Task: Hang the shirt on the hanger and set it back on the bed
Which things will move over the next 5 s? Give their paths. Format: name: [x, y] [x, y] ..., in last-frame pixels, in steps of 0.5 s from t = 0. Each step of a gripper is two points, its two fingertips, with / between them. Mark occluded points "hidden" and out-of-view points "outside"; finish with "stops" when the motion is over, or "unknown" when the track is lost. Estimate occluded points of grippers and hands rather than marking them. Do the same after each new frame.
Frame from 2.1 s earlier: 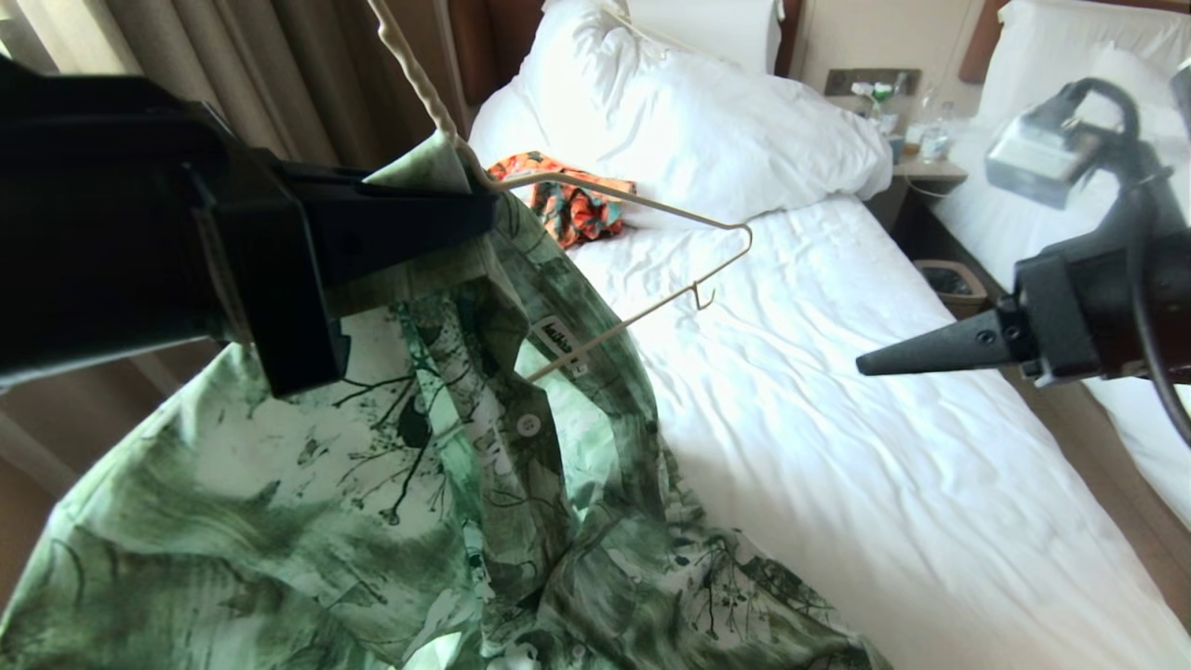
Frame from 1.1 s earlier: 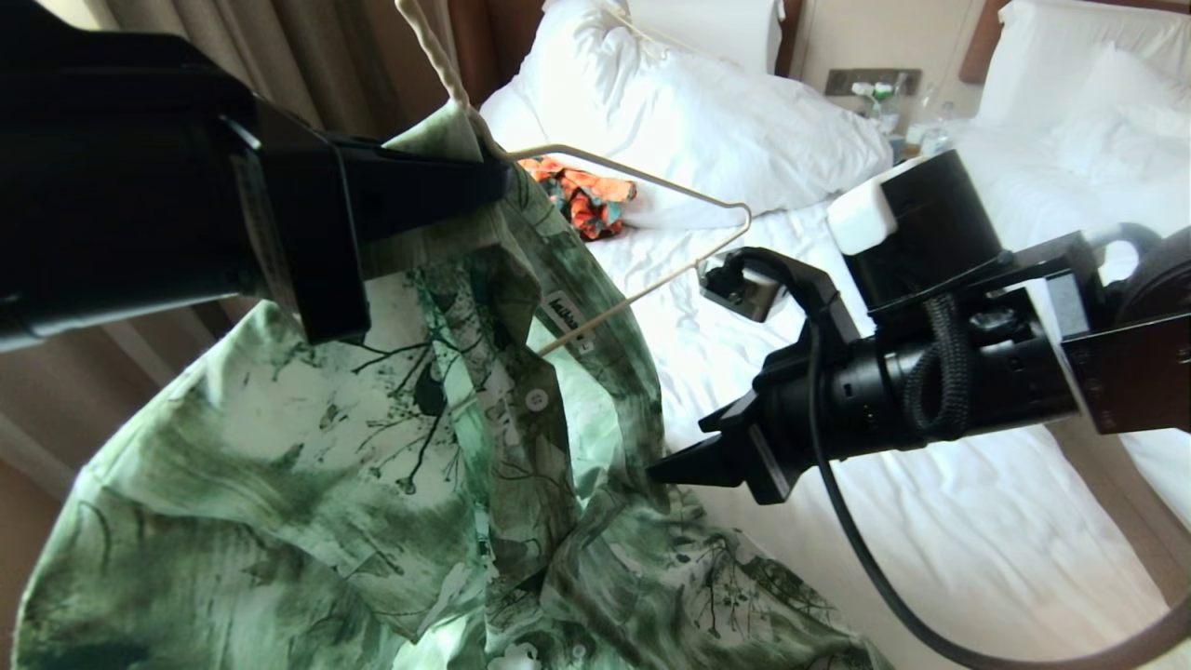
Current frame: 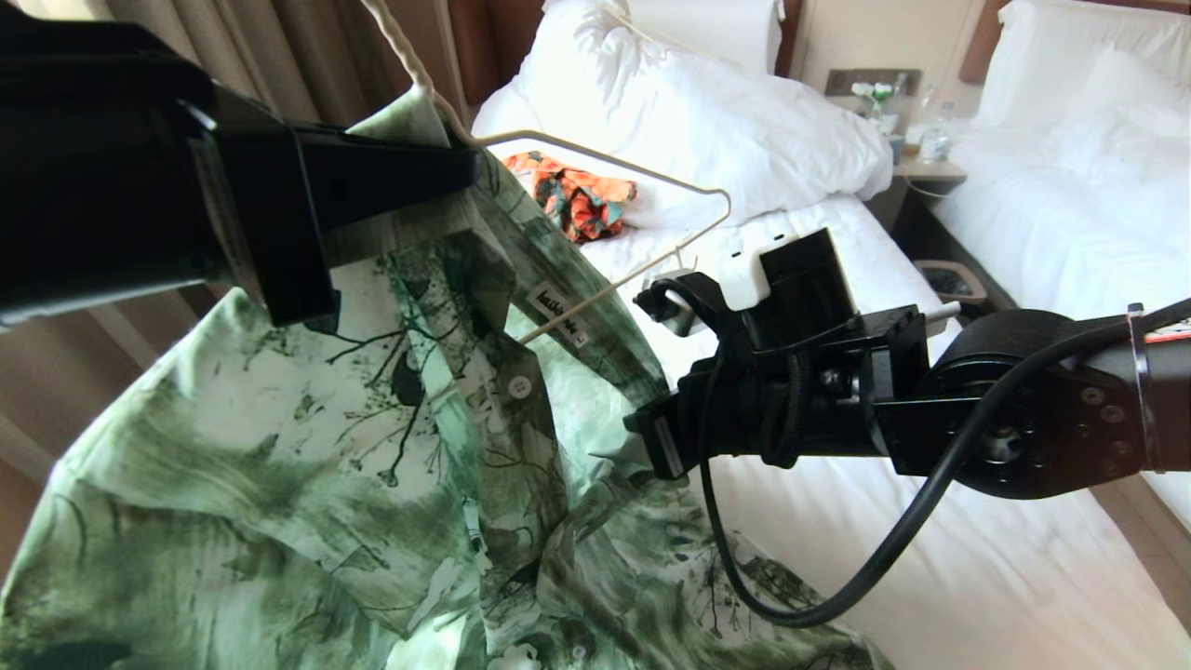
green floral shirt: [406, 458] [463, 456] [467, 432] [489, 425] [520, 435] [551, 449] [582, 463] [609, 499] [627, 520] [632, 535] [636, 547]
beige wire hanger: [489, 257] [524, 244] [530, 186] [526, 174] [545, 229] [570, 299] [596, 368] [644, 403] [684, 419] [709, 461] [717, 495]
robot's left gripper: [460, 162]/[469, 167] [435, 165]/[443, 167] [394, 60]/[401, 60] [387, 69]/[395, 68] [375, 132]/[381, 132] [405, 170]/[408, 170] [423, 183]/[426, 183] [485, 274]/[488, 275] [544, 296]/[547, 297] [561, 287]/[591, 296] [482, 338]/[563, 362]
robot's right gripper: [604, 426]/[610, 422] [674, 366]/[676, 365] [702, 349]/[704, 349] [707, 328]/[708, 328] [716, 312]/[718, 312] [710, 309]/[712, 309] [704, 327]/[706, 327] [713, 331]/[716, 331] [736, 359]/[737, 359] [762, 379]/[764, 379] [762, 392]/[764, 392]

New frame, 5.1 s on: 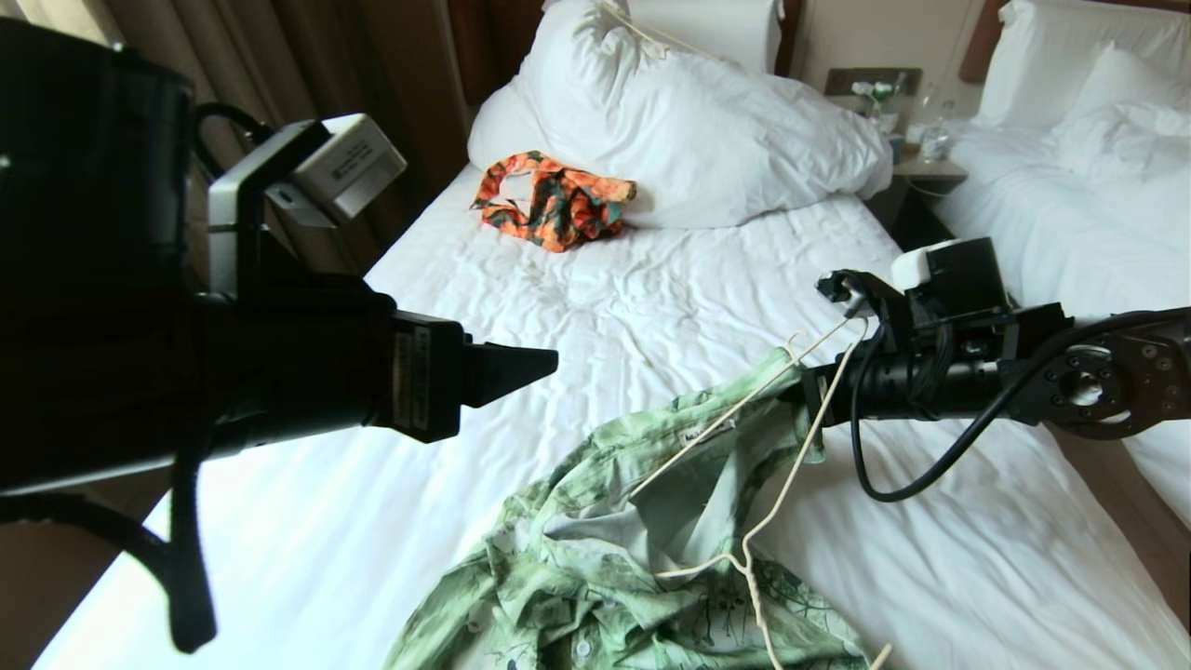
beige wire hanger: [717, 499] [711, 505] [707, 515] [704, 514] [694, 510] [682, 507] [680, 500] [680, 497] [675, 489] [656, 466] [635, 451]
robot's left gripper: [465, 339]/[550, 362] [418, 502]/[428, 506] [500, 633]/[501, 635] [603, 624]/[605, 626] [644, 635]/[646, 637] [637, 572]/[643, 578] [606, 551]/[679, 615] [636, 509]/[739, 585] [662, 516]/[735, 569] [651, 485]/[654, 487] [596, 449]/[599, 451]
robot's right gripper: [763, 395]/[764, 394] [759, 404]/[761, 403] [762, 421]/[764, 420] [757, 424]/[760, 423] [748, 428]/[750, 428] [726, 440]/[728, 441] [723, 436]/[725, 436] [718, 429]/[720, 430] [716, 428]/[718, 428] [716, 426]/[718, 427] [719, 408]/[721, 409]

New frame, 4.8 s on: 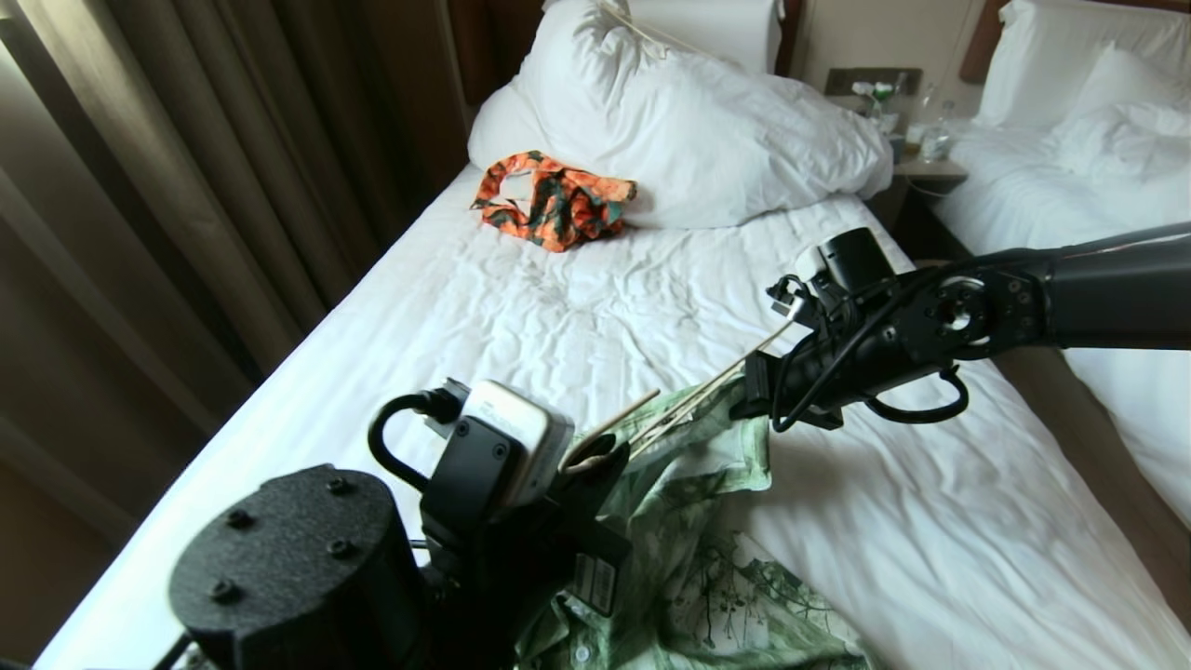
beige wire hanger: [642, 447] [624, 458] [606, 468] [594, 471] [585, 469] [594, 485] [612, 509] [605, 493] [591, 482] [584, 479] [589, 491]
robot's left gripper: [617, 448]/[620, 450] [585, 468]/[588, 470] [586, 500]/[589, 502] [571, 474]/[574, 476] [572, 477]/[575, 479] [579, 492]/[582, 495] [611, 536]/[615, 539] [591, 505]/[594, 507] [575, 498]/[578, 500] [568, 493]/[572, 495] [574, 511]/[578, 513]
robot's right gripper: [717, 417]/[720, 418] [722, 393]/[724, 394] [728, 381]/[730, 382] [723, 375]/[724, 376] [717, 369]/[719, 369] [713, 368]/[715, 369] [716, 357]/[718, 358] [730, 356]/[732, 356] stops

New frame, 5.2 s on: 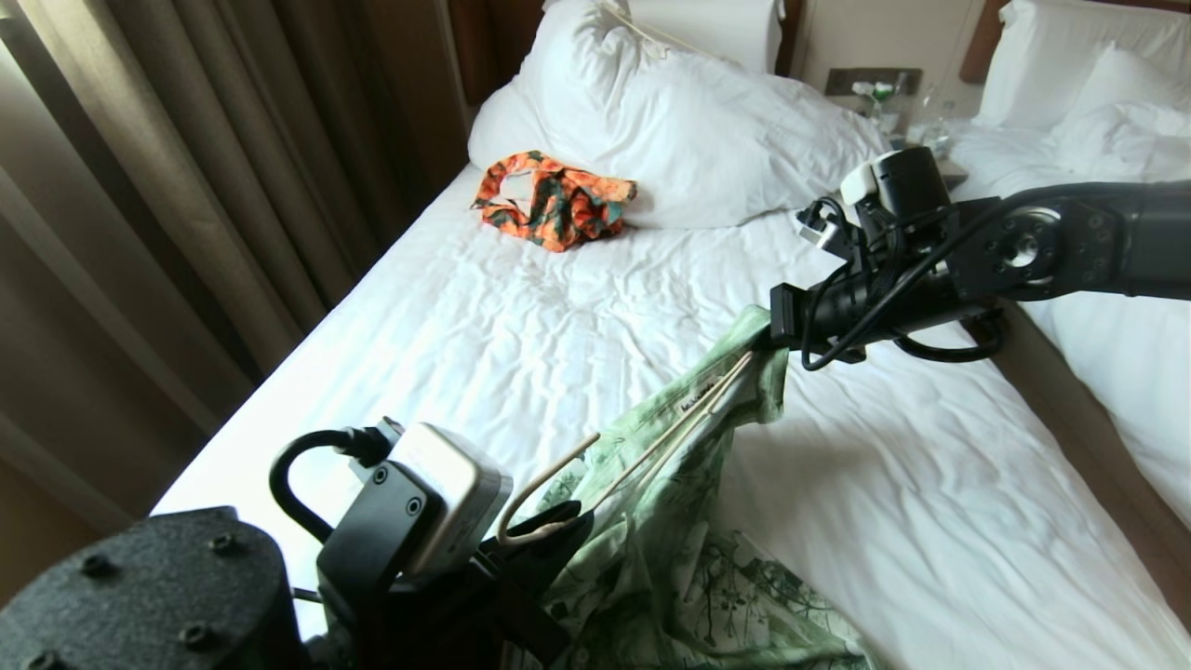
green floral shirt: [651, 527] [658, 525] [662, 522] [664, 519] [670, 514] [684, 508] [689, 504] [681, 501] [664, 508] [659, 514] [655, 519]
beige wire hanger: [595, 501] [602, 483] [618, 470] [634, 458] [646, 450] [653, 463] [671, 478] [674, 467] [661, 447] [662, 433] [664, 436]
robot's left gripper: [580, 516]/[584, 518] [588, 504]/[591, 506] [587, 480]/[590, 482] [620, 453]/[623, 455] [644, 428]/[647, 430] [651, 450]/[655, 453] [682, 485]/[686, 487] [689, 454]/[692, 456] [680, 402]/[683, 404] [695, 391]/[698, 392] [704, 390]/[707, 391]
robot's right gripper: [736, 347]/[738, 347] [745, 346]/[747, 347] [753, 331]/[755, 332] [740, 325]/[742, 326] [735, 305]/[737, 305] [777, 292]/[779, 292] [774, 274]/[776, 274] [769, 266]/[771, 266] [777, 307]/[778, 306] [790, 348]/[791, 347] [752, 422]/[754, 420]

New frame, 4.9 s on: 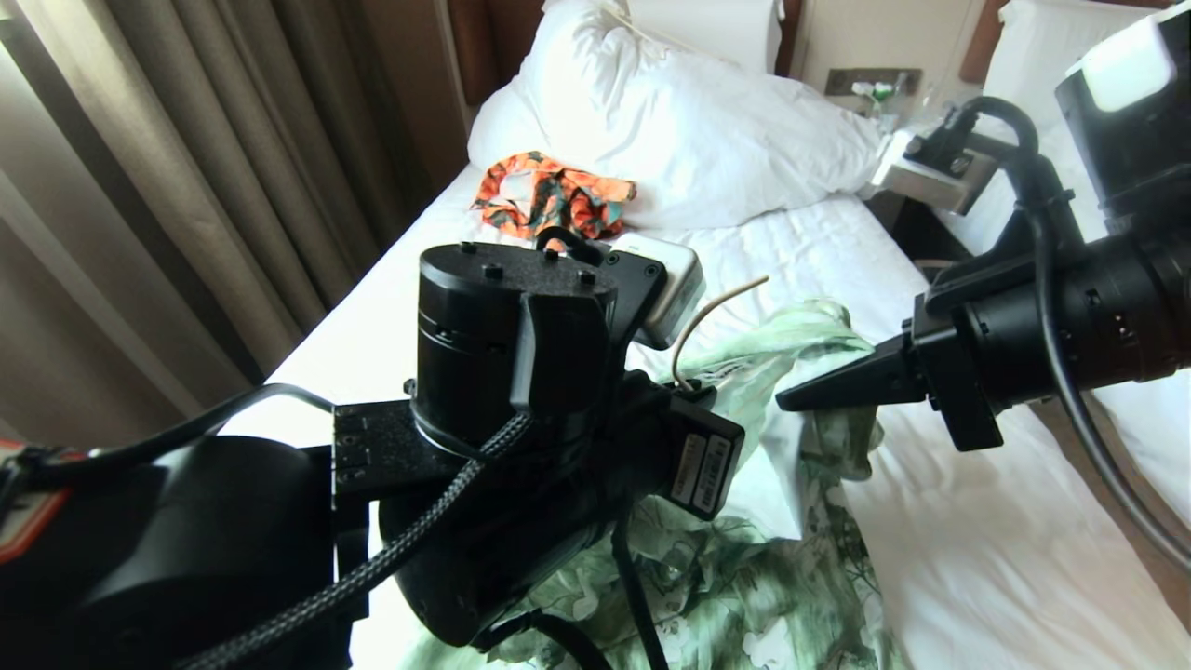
green floral shirt: [655, 517] [655, 523] [655, 520] [653, 517] [625, 516] [576, 514] [526, 513] [470, 488] [465, 443] [474, 408] [474, 373]
beige wire hanger: [666, 435] [658, 437] [650, 426] [639, 414] [610, 400] [567, 382] [523, 364] [494, 321] [500, 274] [506, 237] [505, 205]
robot's left gripper: [702, 390]/[705, 392] [704, 384]/[707, 386] [694, 363]/[698, 364] [679, 341]/[683, 343] [666, 343]/[669, 344] [623, 330]/[627, 332] [568, 300]/[572, 302] [512, 240]/[516, 242] [522, 168]/[526, 169] [526, 116]/[530, 117] [522, 69]/[526, 70]
robot's right gripper: [767, 399]/[768, 397] [740, 463]/[741, 461] [738, 502]/[760, 460] [784, 533]/[819, 462] [904, 376]/[922, 364] [971, 357]/[972, 356] [1012, 356]/[1012, 355] [1019, 354]/[1020, 354] [989, 307]/[990, 307] [1009, 283]/[1010, 283] [1008, 276]/[1009, 276]

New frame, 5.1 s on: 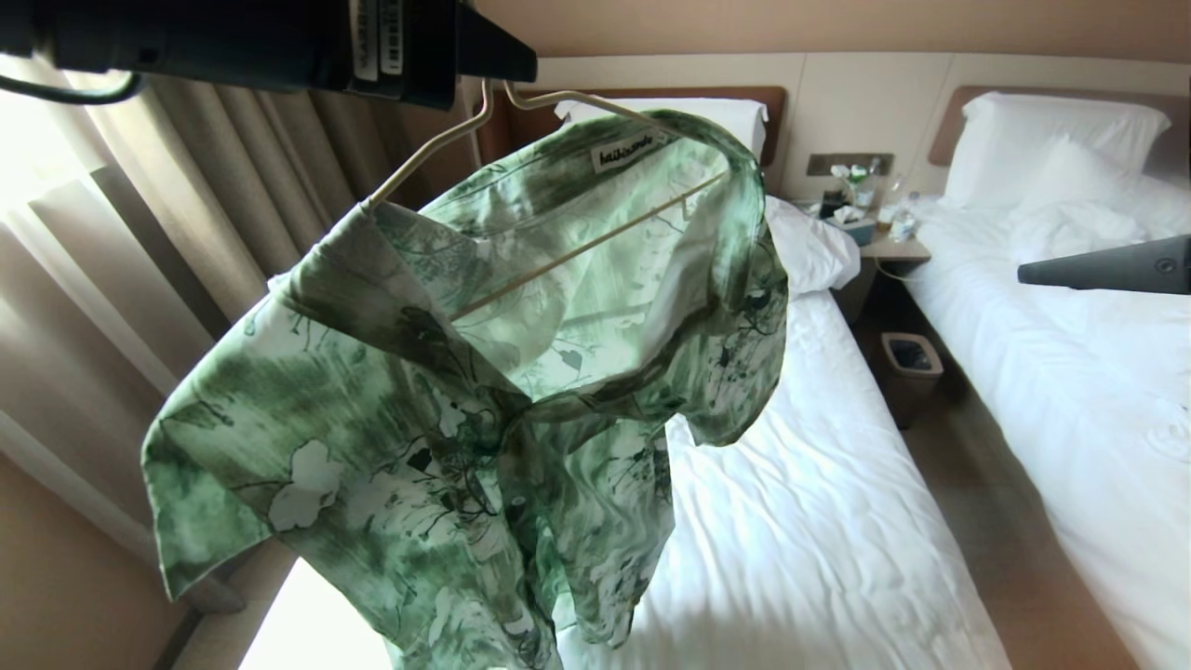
green floral shirt: [474, 369] [473, 372] [476, 376] [482, 379] [492, 381] [493, 378] [492, 366] [490, 355] [484, 346] [472, 343] [462, 342]
beige wire hanger: [504, 201] [504, 205] [506, 205] [514, 209] [523, 213] [522, 207] [518, 190] [515, 173] [509, 160] [498, 156] [489, 153]
robot's left gripper: [521, 66]/[526, 67] [526, 80]/[530, 81] [526, 81]/[530, 81] [535, 87]/[539, 88] [546, 94]/[550, 95] [544, 81]/[549, 82] [541, 46]/[545, 47] [536, 37]/[540, 37] [528, 16]/[533, 16] [518, 10]/[523, 11] outside
robot's right gripper: [1007, 274]/[1008, 274] [1009, 224]/[1010, 224] [958, 200]/[959, 201] [865, 283]/[866, 284] [772, 361]/[773, 360] [651, 404]/[676, 372] [512, 357]/[565, 301] [466, 383]/[523, 315] [432, 396]/[474, 345] [437, 396]/[438, 395] [436, 420]/[437, 419]

